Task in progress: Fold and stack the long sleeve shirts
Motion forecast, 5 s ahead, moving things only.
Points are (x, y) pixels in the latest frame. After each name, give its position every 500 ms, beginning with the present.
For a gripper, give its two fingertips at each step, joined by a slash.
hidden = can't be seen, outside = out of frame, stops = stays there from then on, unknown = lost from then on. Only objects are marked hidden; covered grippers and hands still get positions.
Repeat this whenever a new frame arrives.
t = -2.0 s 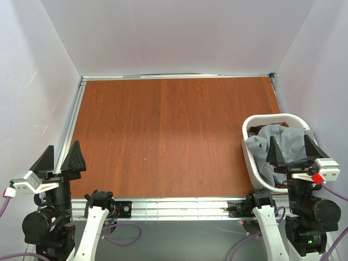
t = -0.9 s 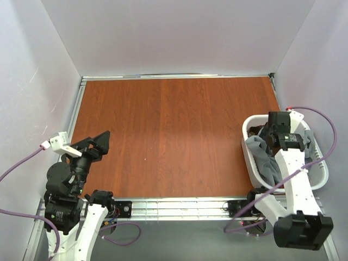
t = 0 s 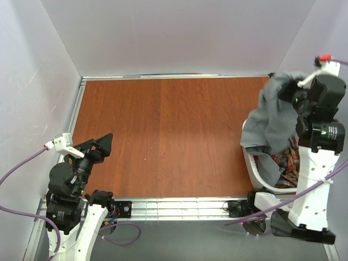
grey long sleeve shirt: (273, 122) (188, 113) (177, 130) (166, 148) (166, 148) (166, 148) (165, 148) (167, 137) (169, 137) (171, 140) (173, 143)
robot's left gripper: (94, 136)/(109, 129) (91, 134)/(106, 126) (90, 136)/(105, 127) (109, 141)/(123, 133) (121, 151)/(135, 140) (124, 154)/(137, 144) (126, 148)/(126, 148) (122, 141)/(122, 141) (133, 124)/(133, 124) (112, 135)/(121, 124) (127, 139)/(139, 131)
robot's right gripper: (283, 82)/(283, 82) (157, 91)/(157, 91) (156, 140)/(170, 130) (204, 166)/(214, 163) (192, 161)/(200, 158) (199, 137)/(205, 135) (178, 163)/(186, 158) (191, 154)/(191, 154) (201, 142)/(201, 142) (196, 156)/(204, 152) (178, 143)/(184, 140)

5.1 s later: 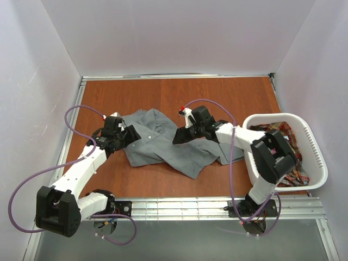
grey long sleeve shirt: (173, 144) (178, 132) (186, 119) (186, 126) (185, 126) (184, 127) (183, 126) (182, 126) (183, 123) (184, 118) (186, 113)
robot's left gripper: (126, 145)/(139, 136) (134, 148)/(144, 141) (161, 103)/(169, 96) (121, 141)/(131, 130) (149, 148)/(163, 143) (171, 153)/(183, 155) (168, 152)/(178, 153) (166, 152)/(176, 153) (161, 148)/(171, 149) (155, 144)/(158, 143) (146, 117)/(146, 117)
robot's right gripper: (173, 143)/(179, 140) (172, 133)/(172, 133) (176, 92)/(176, 92) (160, 175)/(164, 165) (205, 148)/(212, 146) (205, 151)/(211, 150) (203, 152)/(209, 152) (200, 152)/(203, 152) (201, 154)/(201, 154) (203, 155)/(203, 155) (207, 138)/(207, 138)

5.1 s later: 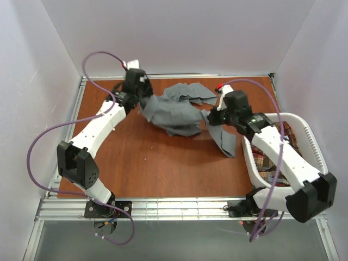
grey long sleeve shirt: (186, 111) (163, 133) (154, 141) (154, 141) (154, 141) (154, 140) (155, 139) (156, 139) (156, 139) (162, 138) (168, 138)
robot's left gripper: (144, 91)/(144, 91) (103, 117)/(104, 116) (95, 125)/(106, 114) (124, 136)/(136, 128) (112, 140)/(123, 131) (106, 139)/(117, 130) (137, 125)/(151, 124) (170, 129)/(179, 138) (169, 133)/(169, 133) (158, 105)/(161, 106) (159, 134)/(175, 138)
robot's right gripper: (208, 118)/(208, 118) (158, 172)/(159, 171) (176, 161)/(183, 156) (195, 151)/(203, 149) (195, 151)/(195, 151) (207, 154)/(209, 153) (198, 138)/(208, 136) (197, 126)/(208, 126) (200, 131)/(210, 132) (202, 126)/(212, 126) (206, 129)/(217, 129)

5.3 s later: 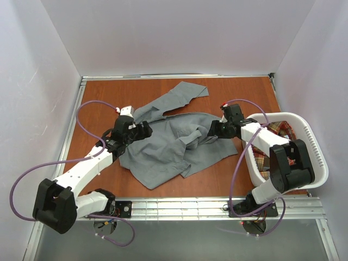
grey long sleeve shirt: (171, 138) (168, 138) (167, 137) (175, 129) (174, 131) (174, 131) (175, 130) (176, 131) (168, 137) stops
robot's left gripper: (133, 134)/(149, 129) (119, 152)/(134, 142) (105, 151)/(119, 140) (101, 139)/(115, 128) (126, 131)/(140, 123) (126, 138)/(140, 129) (122, 138)/(136, 128) (117, 140)/(130, 130) (102, 146)/(115, 135) (141, 115)/(157, 114) (155, 105)/(169, 108)
robot's right gripper: (208, 134)/(217, 136) (208, 134)/(214, 136) (220, 102)/(220, 102) (224, 82)/(237, 82) (213, 123)/(220, 125) (208, 124)/(216, 126) (219, 119)/(219, 119) (232, 135)/(232, 135) (221, 145)/(227, 144) (208, 124)/(217, 122) (195, 137)/(203, 134)

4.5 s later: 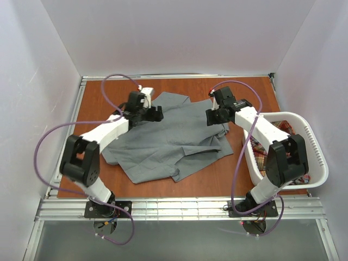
grey long sleeve shirt: (168, 137) (168, 137) (168, 137) (164, 135) (162, 135) (161, 134) (156, 133) (147, 132) (147, 132) (150, 135) (151, 135)
robot's left gripper: (143, 116)/(160, 116) (155, 105)/(169, 108) (154, 104)/(164, 106) (136, 97)/(150, 95) (131, 99)/(146, 97) (157, 112)/(172, 114) (143, 116)/(158, 114) (135, 118)/(149, 115) (134, 118)/(149, 115) (131, 113)/(145, 110) (130, 114)/(146, 110)
robot's right gripper: (208, 124)/(216, 122) (194, 137)/(201, 134) (190, 150)/(197, 147) (189, 151)/(196, 149) (189, 151)/(196, 148) (198, 135)/(206, 133) (210, 149)/(218, 148) (203, 143)/(210, 143) (199, 135)/(203, 135) (214, 159)/(214, 159) (207, 142)/(214, 142)

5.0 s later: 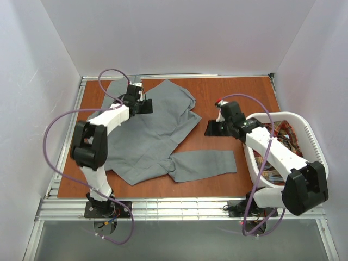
grey long sleeve shirt: (151, 135) (151, 135) (151, 136) (152, 135) (157, 128) (157, 129) (157, 130) (151, 137) (148, 140) stops
robot's left gripper: (132, 113)/(149, 111) (144, 147)/(161, 149) (141, 158)/(158, 158) (141, 162)/(158, 161) (143, 162)/(160, 161) (136, 142)/(153, 138) (115, 148)/(130, 139) (100, 136)/(113, 126) (129, 113)/(145, 108) (132, 127)/(148, 123) (130, 126)/(146, 123)
robot's right gripper: (205, 134)/(213, 134) (193, 113)/(201, 120) (190, 114)/(196, 122) (188, 113)/(188, 113) (208, 95)/(216, 98) (199, 108)/(209, 107) (188, 128)/(196, 126) (172, 159)/(180, 155) (205, 129)/(209, 129) (208, 137)/(209, 137) (208, 140)/(208, 140)

